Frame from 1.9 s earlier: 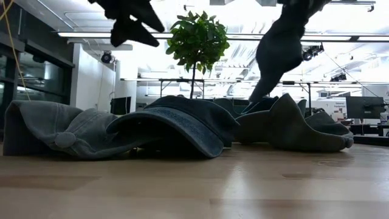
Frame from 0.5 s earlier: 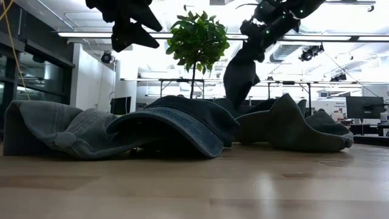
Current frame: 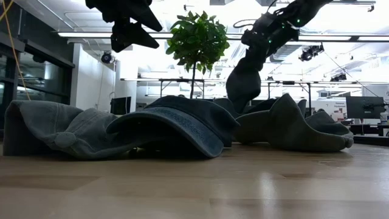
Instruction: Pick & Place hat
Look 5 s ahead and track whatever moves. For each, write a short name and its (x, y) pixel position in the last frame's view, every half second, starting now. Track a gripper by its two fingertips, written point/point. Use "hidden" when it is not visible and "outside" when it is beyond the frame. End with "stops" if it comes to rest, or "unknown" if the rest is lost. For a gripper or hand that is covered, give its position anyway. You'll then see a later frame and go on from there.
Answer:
dark gray cap: (244, 85) (245, 101) (255, 108) (256, 107) stops
robot's left gripper: (159, 45)/(162, 29) (159, 45)/(162, 29) (159, 46)/(162, 30) (159, 46)/(162, 31) (158, 47)/(162, 31) (158, 47)/(161, 32) (158, 47)/(161, 32) (155, 51)/(159, 37) (155, 52)/(159, 39) stops
robot's right gripper: (235, 71)/(235, 71) (235, 90)/(235, 90) (254, 103)/(254, 103) (249, 101)/(249, 101) (252, 103)/(253, 103) (253, 86)/(257, 89) (260, 65)/(262, 67) (267, 74)/(267, 74) (258, 91)/(258, 91) (265, 104)/(265, 104) (273, 113)/(273, 113)

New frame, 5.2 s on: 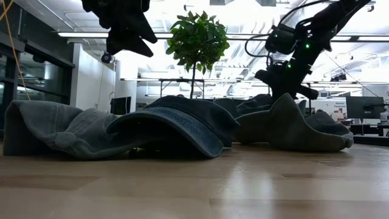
robot's left gripper: (153, 54)/(157, 41) (153, 54)/(157, 41) (153, 54)/(156, 40) (152, 54)/(156, 40) (148, 58)/(152, 45) (142, 64)/(148, 48) (120, 74)/(119, 56) (116, 58)/(124, 28) (128, 57)/(149, 22) (129, 83)/(153, 45) (193, 109)/(214, 78)
robot's right gripper: (270, 111)/(270, 111) (258, 92)/(258, 92) (258, 94)/(258, 94) (267, 106)/(267, 106) (264, 80)/(264, 80) (260, 48)/(260, 48) (258, 37)/(258, 37) (264, 35)/(264, 35) (269, 35)/(269, 35) (267, 38)/(267, 38) (265, 30)/(265, 30)

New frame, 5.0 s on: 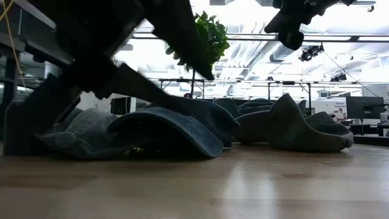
blue denim cap: (176, 126) (176, 126) (176, 126) (176, 126) (177, 127) (173, 127) (171, 127) (168, 126) (167, 120) (180, 89) (203, 54)
light gray cap: (73, 131) (73, 131) (73, 131) (73, 131) (75, 131) (82, 131) (86, 131) (86, 131) (83, 131) (76, 130) (76, 130)
robot's left gripper: (193, 109)/(214, 78) (175, 85)/(206, 63) (156, 71)/(156, 76) (160, 83)/(158, 96) (170, 102)/(168, 120) (175, 106)/(173, 123) (179, 112)/(179, 128) (182, 112)/(183, 126) (173, 109)/(173, 110) (194, 45)/(194, 46) (212, 7)/(212, 7)
robot's right gripper: (265, 30)/(265, 30) (271, 21)/(271, 21) (272, 22)/(272, 22) (272, 22)/(272, 22) (273, 23)/(273, 23) (275, 25)/(275, 25) (281, 31)/(281, 31) (279, 28)/(279, 28) (279, 29)/(279, 29) (279, 28)/(279, 29) (290, 34)/(287, 38)

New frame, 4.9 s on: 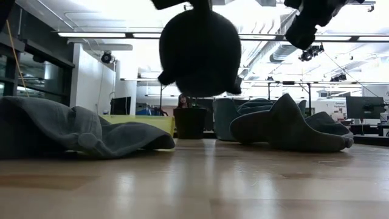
blue denim cap: (200, 54) (217, 51) (235, 48) (262, 41) (278, 34) (279, 32) (278, 32) (279, 31) (286, 50) (285, 59) (274, 61)
robot's left gripper: (209, 15)/(209, 16) outside (243, 7)/(243, 7) outside outside outside outside outside outside outside outside
robot's right gripper: (287, 34)/(286, 35) (278, 32)/(268, 35) (281, 24)/(269, 31) (289, 30)/(274, 33) (295, 41)/(278, 42) (287, 49)/(272, 50) (277, 51)/(276, 51) (283, 37)/(283, 37) (287, 37)/(287, 37) (284, 44)/(284, 44) (274, 46)/(274, 46)

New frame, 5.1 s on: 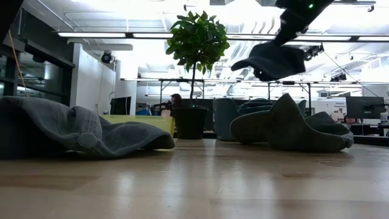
blue denim cap: (272, 61) (264, 71) (252, 78) (250, 87) (253, 96) (259, 104) (261, 108) stops
robot's left gripper: outside (158, 13)/(168, 14) (171, 48)/(180, 46) (199, 58)/(205, 51) (201, 47)/(204, 38) (203, 42)/(205, 32) (201, 36)/(203, 26) (202, 35)/(203, 25) (202, 31)/(203, 21) stops
robot's right gripper: (271, 49)/(271, 49) (264, 58)/(264, 58) (252, 64)/(252, 64) (249, 75)/(249, 75) (251, 86)/(251, 86) (260, 100)/(260, 100) (264, 112)/(264, 112) (258, 110)/(258, 110) (258, 121)/(258, 121) (257, 122)/(257, 122) (253, 110)/(257, 111)

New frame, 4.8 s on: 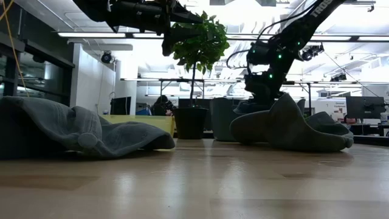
robot's left gripper: (202, 31)/(203, 21) (202, 31)/(203, 20) (200, 30)/(201, 20) (200, 31)/(201, 21) (199, 34)/(201, 24) (199, 32)/(201, 22) (200, 28)/(201, 17) (198, 26)/(197, 15) (197, 20)/(194, 7) stops
robot's right gripper: (255, 117)/(256, 117) (255, 102)/(262, 104) (259, 71)/(264, 76) (292, 60)/(295, 67) (316, 66)/(321, 74) (321, 77)/(331, 84) (320, 96)/(331, 99) (321, 108)/(327, 109) (321, 112)/(327, 115) (320, 121)/(325, 122) (325, 119)/(328, 121)

